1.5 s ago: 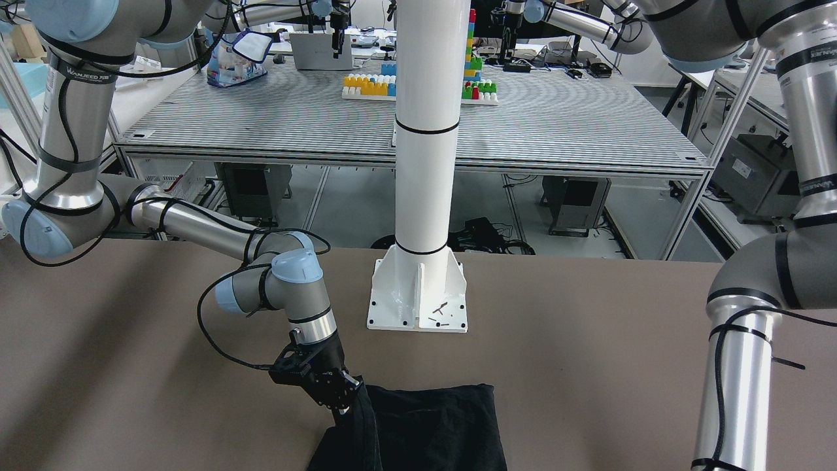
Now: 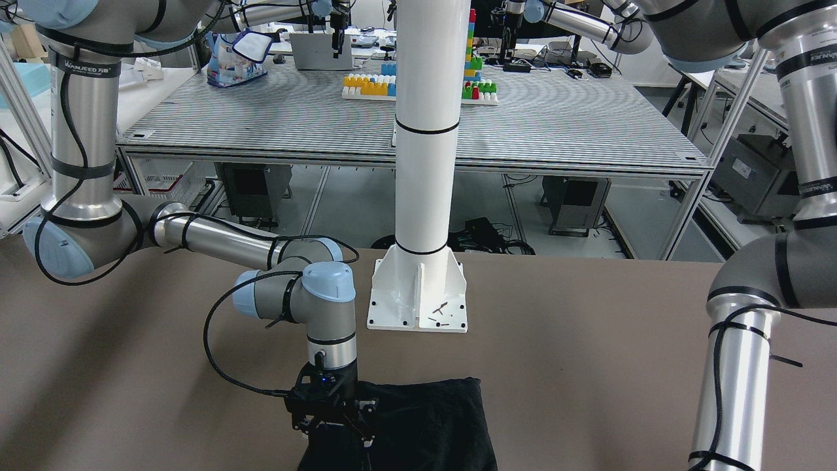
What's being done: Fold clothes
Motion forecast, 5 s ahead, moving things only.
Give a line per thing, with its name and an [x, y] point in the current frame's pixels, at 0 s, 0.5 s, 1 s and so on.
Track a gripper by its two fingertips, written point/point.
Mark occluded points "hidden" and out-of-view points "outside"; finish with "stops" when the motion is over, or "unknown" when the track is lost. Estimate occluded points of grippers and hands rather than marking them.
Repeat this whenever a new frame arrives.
left gripper: [318, 444]/[368, 449] outside outside outside outside outside outside outside [316, 437]/[367, 439] [338, 391]/[383, 392] [344, 379]/[369, 381]

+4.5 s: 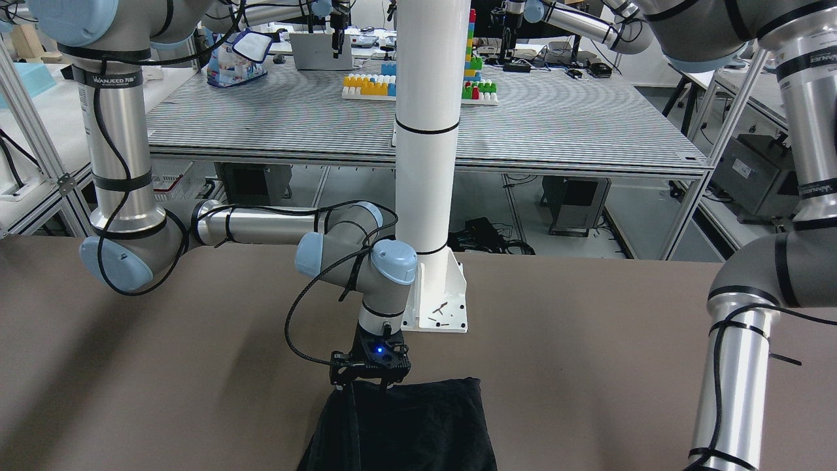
black garment: [403, 430] [403, 430] [403, 430] [403, 430] [403, 430] [402, 430] [401, 430] [400, 429] [395, 428] [388, 426] [385, 425]
left gripper: [339, 389]/[383, 390] [344, 379]/[369, 381] [343, 381]/[363, 382] [343, 382]/[358, 383] [343, 382]/[351, 383] [343, 381]/[349, 382] [343, 379]/[348, 380] [343, 377]/[348, 378] [331, 373]/[340, 376] [318, 370]/[332, 373] [308, 390]/[328, 393]

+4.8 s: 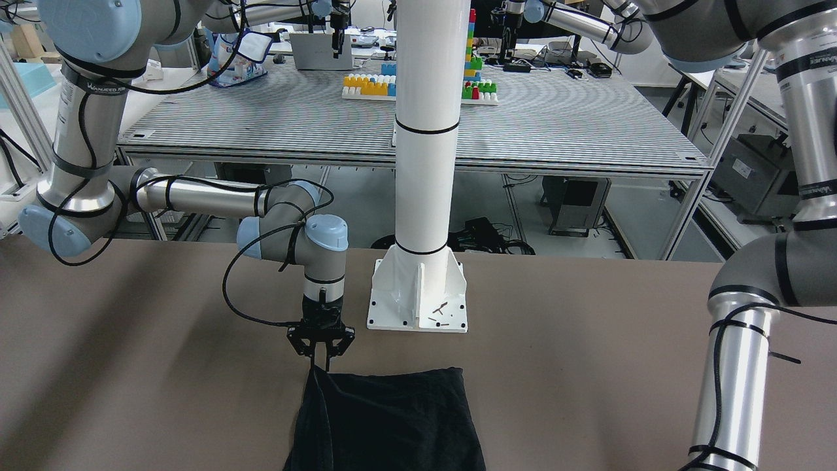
left gripper: [311, 368]/[327, 372] [304, 413]/[328, 417] [297, 459]/[329, 462] outside outside outside outside outside outside outside outside

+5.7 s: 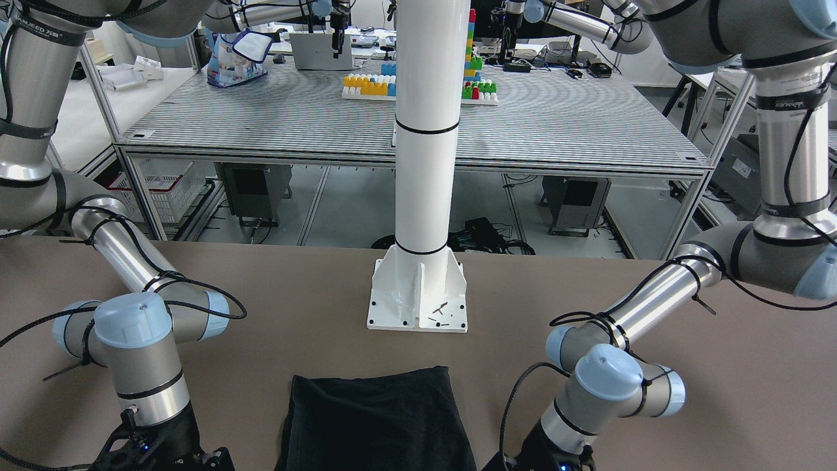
black garment: [375, 425] [375, 425] [375, 425] [376, 425] [384, 426] [392, 427] [399, 428] stops
right gripper: outside outside outside [458, 448]/[466, 453] [469, 442]/[489, 450] [479, 436]/[511, 446] [489, 429]/[532, 440] [482, 393]/[517, 399] [472, 373]/[504, 375] [462, 377]/[493, 379] [464, 379]/[491, 382]

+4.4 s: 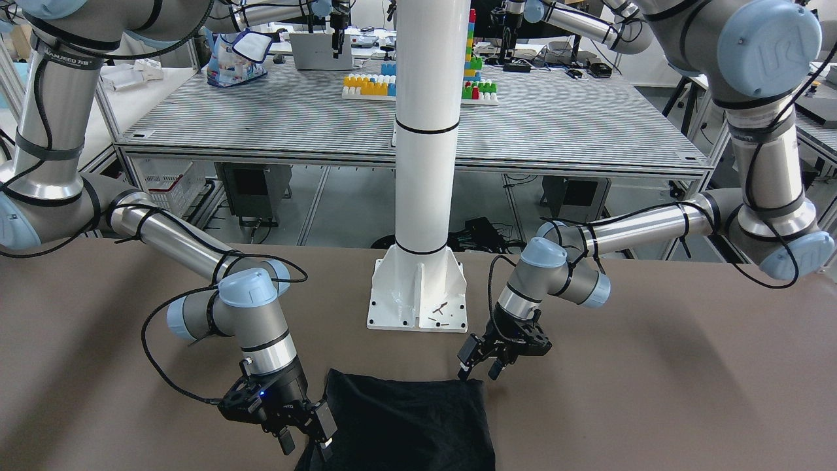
left gripper: [288, 451]/[326, 444] [288, 450]/[326, 443] [288, 449]/[326, 443] [288, 449]/[326, 442] [288, 449]/[326, 442] [288, 449]/[326, 442] [288, 449]/[326, 442] [292, 443]/[329, 437] [300, 432]/[334, 427] [307, 422]/[340, 417] [317, 416]/[342, 412]
right gripper: [462, 377]/[493, 378] [464, 379]/[492, 382] [466, 381]/[490, 385] [466, 382]/[489, 388] [463, 382]/[489, 389] [461, 382]/[489, 391] [459, 383]/[485, 392] [460, 384]/[481, 392] [463, 385]/[479, 391] stops

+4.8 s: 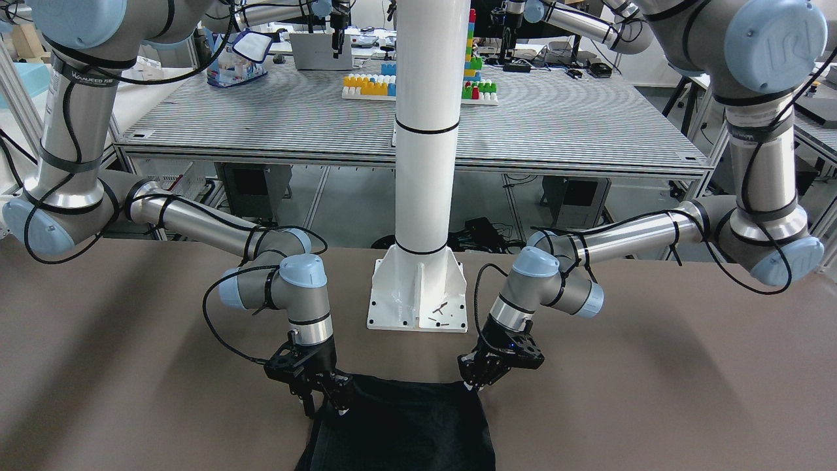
black garment: [399, 428] [399, 428] [399, 428] [399, 427] [398, 413] [391, 420] [381, 438] [372, 454] [360, 459] [349, 463] [340, 466]
left gripper: [311, 416]/[343, 412] [322, 416]/[341, 413] [332, 415]/[339, 412] [333, 405]/[340, 402] [340, 371]/[346, 369] [333, 383]/[340, 381] [319, 418]/[326, 415] [306, 449]/[314, 446] outside outside outside
right gripper: [468, 387]/[475, 390] [468, 387]/[475, 390] [468, 387]/[474, 390] [465, 383]/[472, 386] [464, 353]/[471, 355] [465, 373]/[472, 376] [467, 420]/[474, 423] [468, 462]/[476, 464] outside outside outside

